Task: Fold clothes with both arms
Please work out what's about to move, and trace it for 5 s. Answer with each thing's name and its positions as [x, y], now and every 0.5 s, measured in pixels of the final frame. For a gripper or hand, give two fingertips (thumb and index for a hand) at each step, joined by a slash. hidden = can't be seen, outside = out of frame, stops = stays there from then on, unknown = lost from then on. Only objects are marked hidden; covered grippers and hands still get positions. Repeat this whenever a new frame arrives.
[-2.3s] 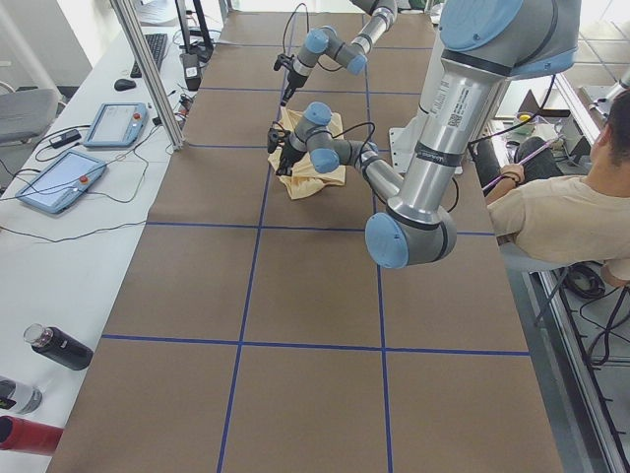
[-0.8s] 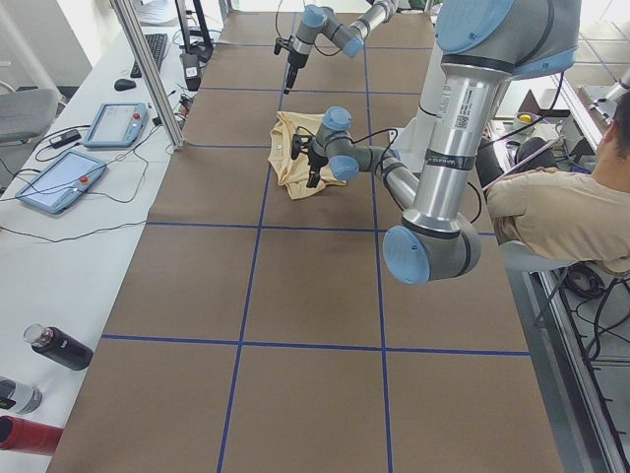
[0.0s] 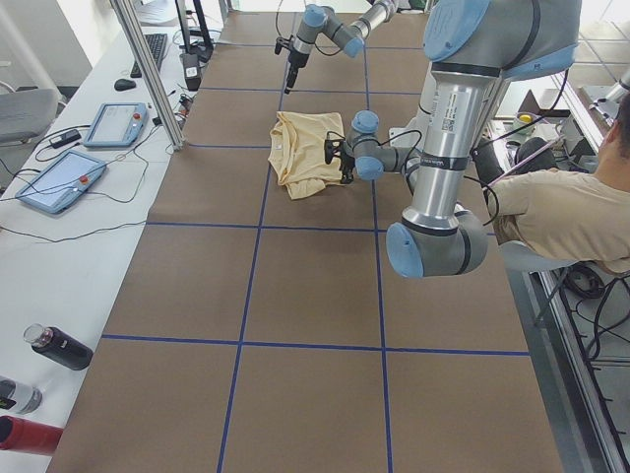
pale yellow shirt: [307, 154] [307, 154] [307, 155] [301, 162] [288, 175] [276, 182] [265, 187] stops
robot's left gripper: [343, 184]/[342, 170] [343, 183]/[342, 173] [341, 178]/[341, 178] [321, 192]/[321, 192] [264, 207]/[265, 206] [218, 194]/[218, 194] [207, 195]/[210, 190] [212, 213]/[225, 196] stops
robot's right gripper: [287, 94]/[289, 83] [287, 94]/[289, 83] [287, 94]/[289, 83] [287, 94]/[289, 83] [287, 95]/[289, 84] [288, 95]/[290, 84] [288, 100]/[291, 90] [285, 125]/[292, 116] [290, 155]/[298, 145] [294, 161]/[300, 152] [295, 161]/[300, 153]

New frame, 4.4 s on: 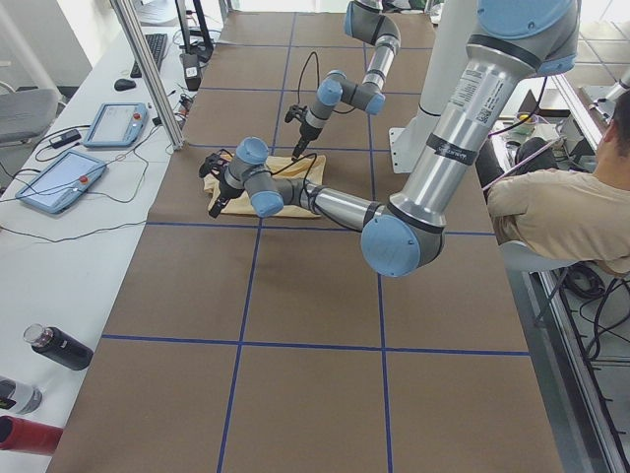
pale yellow shirt: [265, 186] [265, 186] [265, 186] [277, 176] [294, 162] [299, 156] [303, 152] stops
robot's right gripper: [294, 161]/[300, 151] [294, 161]/[300, 153] [297, 161]/[300, 157] [301, 155]/[301, 155] [313, 131]/[313, 131] [327, 121]/[327, 121] [330, 123]/[330, 120] [317, 135]/[319, 123] [314, 140]/[315, 133] [314, 137]/[314, 137] [311, 131]/[311, 131]

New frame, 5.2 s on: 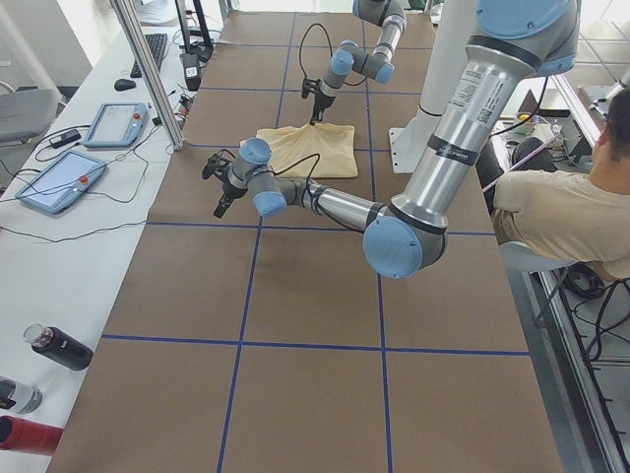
hand on the left: outside outside outside [569, 169]/[566, 163] [572, 165]/[570, 158] [578, 158]/[577, 150] [583, 151]/[584, 143] [582, 150]/[582, 141] [579, 150]/[577, 142] [549, 162]/[546, 155] [526, 173]/[522, 165]
robot's left gripper: [218, 215]/[230, 196] [218, 215]/[230, 195] [228, 205]/[239, 185] [288, 184]/[294, 163] [338, 175]/[339, 155] [354, 177]/[353, 160] [354, 177]/[353, 163] [354, 176]/[353, 164] [353, 170]/[353, 170] stops
robot's right gripper: [312, 125]/[312, 125] [315, 123]/[315, 123] [310, 120]/[310, 112] [315, 106]/[315, 94] [317, 103]/[317, 91] [317, 103]/[317, 91] [317, 103]/[317, 91] [317, 103]/[317, 91] [317, 103]/[317, 92] [327, 114]/[330, 103] [330, 128]/[334, 119]

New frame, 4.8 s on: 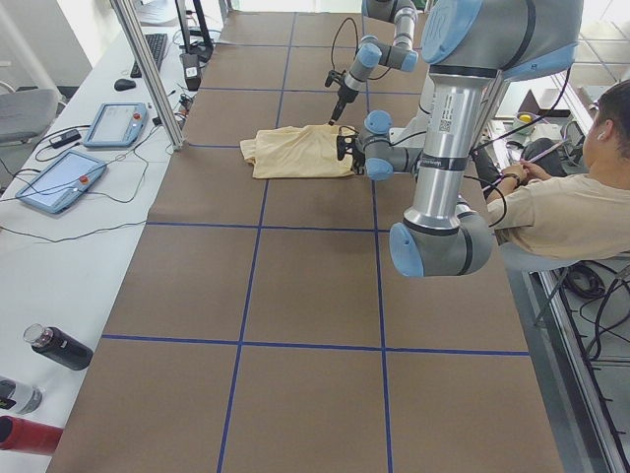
pale yellow shirt: [303, 152] [303, 152] [303, 152] [303, 152] [303, 152] [303, 152] [303, 152] [303, 152] [303, 152] [310, 149] [323, 142]
robot's left gripper: [353, 170]/[353, 169] [353, 169]/[353, 169] [353, 170]/[353, 169] [353, 170]/[353, 169] [353, 169]/[353, 169] [353, 169]/[353, 168] [353, 169]/[353, 168] [353, 168]/[353, 168] [353, 168]/[353, 168] [354, 164]/[354, 164] [369, 141]/[369, 141]
robot's right gripper: [331, 123]/[334, 113] [330, 133]/[334, 124] [333, 133]/[334, 130] [335, 132]/[336, 129] [337, 131]/[337, 130] [336, 130]/[337, 129] [334, 132]/[336, 124] [335, 133]/[336, 126] [335, 130]/[335, 129] [337, 126]/[337, 125] [358, 113]/[358, 112]

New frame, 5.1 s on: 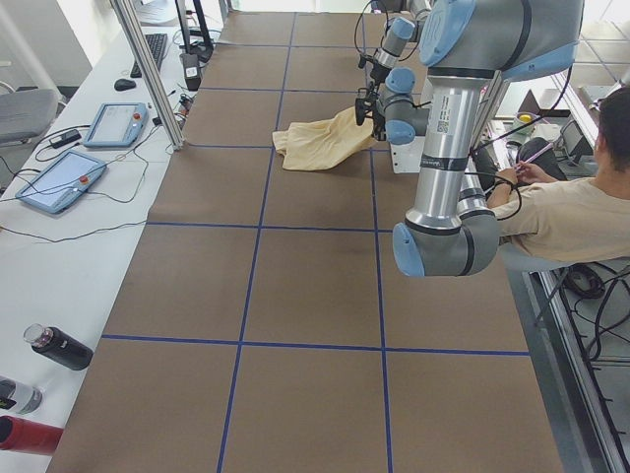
pale yellow shirt: [326, 141] [325, 140] [316, 143] [308, 145] stops
robot's left gripper: [372, 138]/[372, 137] [370, 137]/[370, 136] [340, 140]/[340, 140] [310, 145]/[310, 145] [295, 155]/[295, 155] [290, 160]/[291, 151] [290, 162]/[294, 144] stops
robot's right gripper: [362, 110]/[362, 110] [354, 109]/[354, 109] [329, 112]/[329, 112] [310, 112]/[310, 112] [300, 115]/[300, 114] [292, 115]/[295, 110] [296, 115]/[301, 105] [307, 123]/[308, 114] [305, 119]/[305, 119] [292, 113]/[292, 113] [276, 119]/[276, 117]

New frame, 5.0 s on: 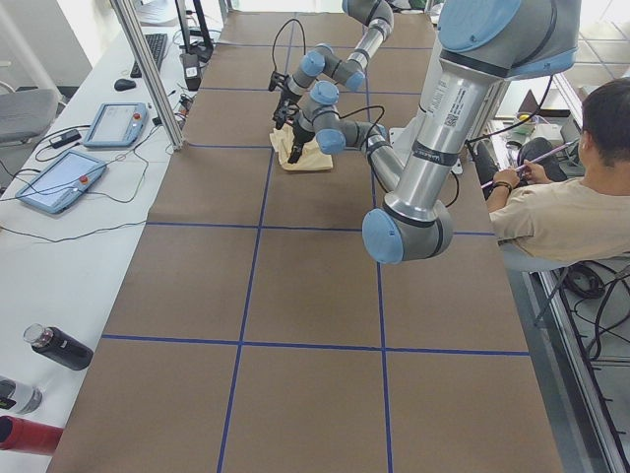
hand on the left: [521, 174]/[518, 168] outside outside outside outside [522, 172]/[518, 164] [528, 163]/[524, 156] [539, 156]/[534, 148] [564, 150]/[563, 142] [565, 155]/[564, 146] [540, 168]/[538, 161]
robot's left gripper: [290, 162]/[295, 143] [291, 160]/[296, 141] [290, 166]/[299, 147] [276, 193]/[291, 176] [255, 265]/[277, 243] [269, 347]/[286, 315] [288, 357]/[301, 322] [295, 354]/[307, 318] [299, 364]/[310, 327] [302, 366]/[308, 328] [301, 357]/[308, 321]
robot's right gripper: [277, 119]/[277, 117] [272, 122]/[275, 110] [278, 94]/[278, 82] [292, 47]/[290, 36] [310, 10]/[308, 0] [334, 6]/outside [334, 11]/[334, 3] stops

